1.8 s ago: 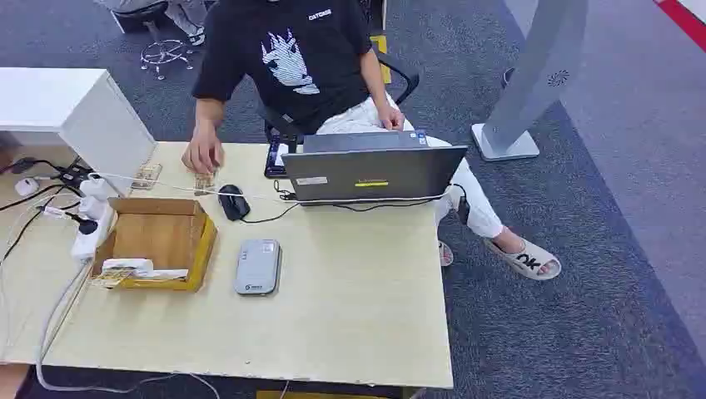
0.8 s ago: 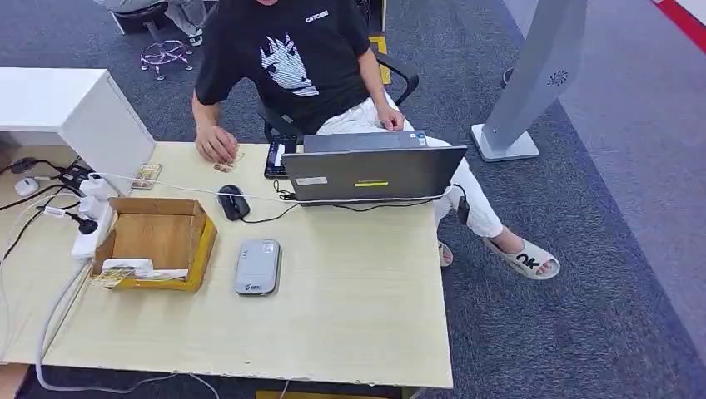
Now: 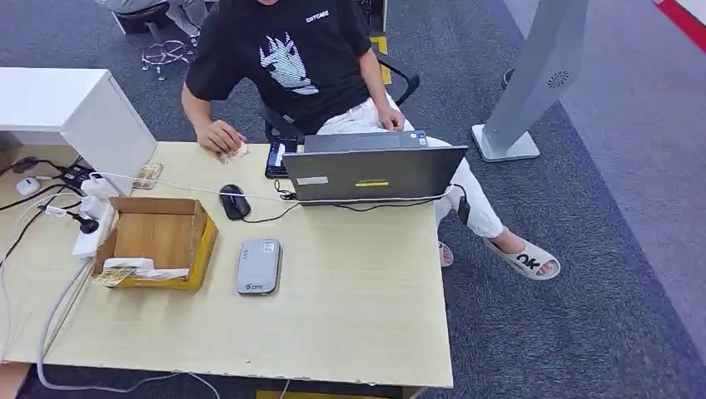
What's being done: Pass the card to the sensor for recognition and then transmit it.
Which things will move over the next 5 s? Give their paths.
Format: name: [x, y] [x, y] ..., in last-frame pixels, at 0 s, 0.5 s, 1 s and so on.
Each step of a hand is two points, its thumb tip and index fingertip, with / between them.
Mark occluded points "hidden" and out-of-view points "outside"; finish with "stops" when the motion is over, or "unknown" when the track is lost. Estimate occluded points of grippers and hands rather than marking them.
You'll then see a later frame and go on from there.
printed beige card: [232, 151] [221, 143] [203, 138] [169, 144] [124, 161] [102, 178] [96, 194] [91, 210] [88, 216] [88, 217] [108, 219]
grey robot hand: outside outside outside [19, 279]/[0, 265] [37, 253]/[0, 243] [50, 237]/[0, 228] [53, 238]/[0, 226] [56, 240]/[0, 224] [57, 240]/[0, 223] [61, 238]/[6, 206] [98, 230]/[68, 207]
human hand on the left: [244, 140]/[237, 149] [227, 128]/[218, 137] [200, 124]/[191, 129] [172, 128]/[162, 132] [134, 151]/[125, 151] [112, 173]/[104, 170] [106, 188]/[98, 185] [100, 202]/[92, 200] [97, 208]/[89, 206] [98, 208]/[91, 205] [127, 207]/[119, 206]

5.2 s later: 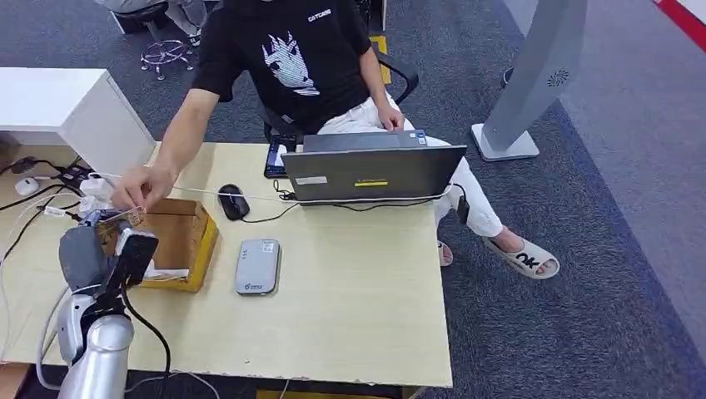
printed beige card: [121, 220] [121, 220] [138, 217] [167, 217] [201, 225] [214, 240] [228, 256] [233, 262] [233, 259] [229, 233] [205, 180]
grey robot hand: [120, 226]/[106, 215] [121, 226]/[110, 215] [139, 221]/[129, 211] [169, 219]/[159, 208] [204, 225]/[196, 211] [216, 240]/[210, 226] [228, 256]/[224, 241] [234, 263]/[231, 248] [234, 260]/[231, 245] [230, 235]/[227, 221] [204, 185]/[201, 171]
human hand on the left: [146, 207]/[138, 207] [215, 161]/[208, 166] [241, 170]/[233, 175] [251, 183]/[243, 188] [254, 183]/[246, 188] [254, 183]/[246, 188] [254, 183]/[246, 188] [254, 182]/[246, 188] [252, 182]/[245, 187] [242, 180]/[233, 186] [201, 170]/[186, 177]

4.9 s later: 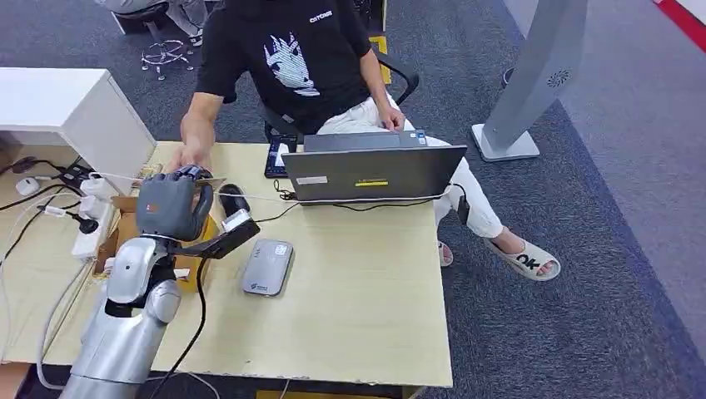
printed beige card: [207, 183] [196, 169] [185, 154] [174, 140] [206, 145] [226, 156] [238, 162] stops
grey card reader: [268, 268] [268, 268] [268, 268] [268, 268] [260, 272] [251, 278] [244, 280] stops
grey robot hand: [206, 186]/[204, 174] [195, 182]/[188, 158] [183, 177]/[171, 142] [172, 173]/[154, 126] [187, 200]/[166, 138] [196, 221]/[177, 154] [206, 244]/[195, 176] [202, 260]/[199, 192] [200, 263]/[199, 196] [197, 281]/[193, 213] [181, 290]/[171, 220]
human hand on the left: [203, 172]/[188, 179] [193, 163]/[181, 170] [183, 155]/[174, 162] [173, 147]/[167, 154] [195, 180]/[206, 192] [210, 228]/[236, 243] [217, 230]/[244, 238] [186, 191]/[174, 199] [179, 192]/[158, 198] [178, 198]/[160, 204] [178, 198]/[162, 204]

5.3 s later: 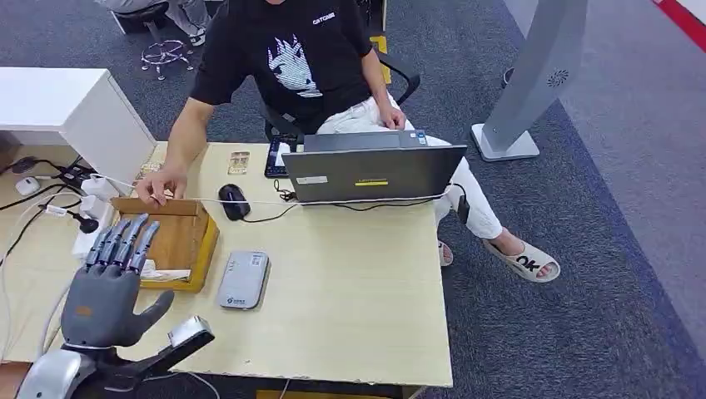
yellow cardboard box: [157, 245] [157, 245] [157, 245] [156, 246] [150, 249] [147, 250] stops
grey robot hand: [169, 293]/[156, 223] [128, 293]/[116, 222] [132, 308]/[121, 238] [135, 309]/[120, 244] [138, 299]/[122, 239] [148, 293]/[141, 256] [155, 288]/[153, 270] [148, 285]/[146, 270] [137, 281]/[136, 266] [130, 274]/[130, 261] [135, 269]/[135, 257]
human hand on the left: [179, 197]/[162, 204] [179, 197]/[163, 204] [179, 197]/[163, 204] [176, 198]/[161, 205] [172, 201]/[154, 208] [169, 203]/[151, 210] [168, 205]/[149, 211] [167, 207]/[148, 212] [167, 208]/[148, 212] [167, 207]/[150, 212] [148, 193]/[128, 203]

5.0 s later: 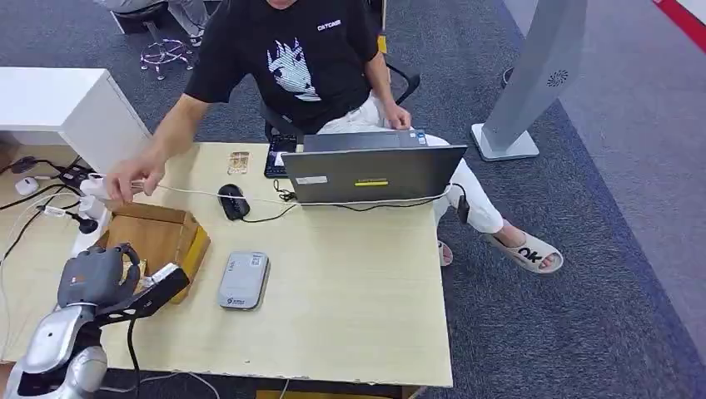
printed yellow card: [127, 273] [126, 274] [126, 276] [120, 279] [114, 280] [105, 277] [101, 278] [102, 279] stops
grey robot hand: [135, 269]/[135, 257] [139, 274]/[129, 237] [143, 280]/[124, 217] [138, 276]/[119, 210] [133, 275]/[114, 205] [124, 288]/[109, 213] [101, 305]/[87, 233] [108, 307]/[93, 238] [114, 308]/[100, 243] [120, 309]/[107, 249] [122, 305]/[117, 260]
human hand on the left: [148, 193]/[128, 203] [128, 222]/[126, 237] [108, 251]/[124, 271] [126, 260]/[124, 274] [144, 256]/[126, 265] [156, 198]/[131, 213] [160, 204]/[140, 208] [159, 204]/[140, 209] stops
human hand on the right: [397, 129]/[406, 130] [408, 131]/[418, 134] [419, 132]/[430, 138] [419, 132]/[430, 138] [418, 132]/[430, 137] [415, 131]/[427, 136] stops

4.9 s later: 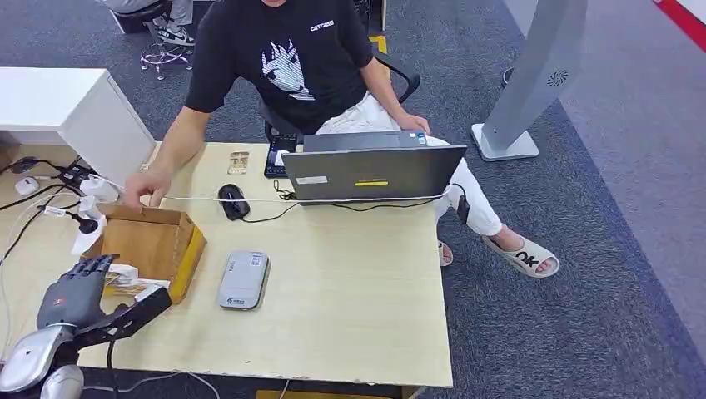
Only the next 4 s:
printed yellow card: [105, 282] [106, 283] [107, 284] [113, 289] [125, 285] [106, 241] [87, 197] [93, 166] [114, 154]
grey robot hand: [122, 305]/[116, 256] [120, 302]/[120, 277] [121, 302]/[121, 272] [124, 303]/[120, 267] [125, 289]/[124, 273] [105, 247]/[101, 234] [85, 205]/[78, 194] [85, 177]/[77, 166] [109, 163]/[103, 151]
human hand on the left: [153, 205]/[136, 212] [153, 205]/[137, 212] [150, 206]/[132, 212] [145, 208]/[125, 215] [143, 209]/[124, 216] [146, 207]/[127, 212] [149, 204]/[131, 207] [88, 147]/[95, 169] [111, 141]/[115, 157]

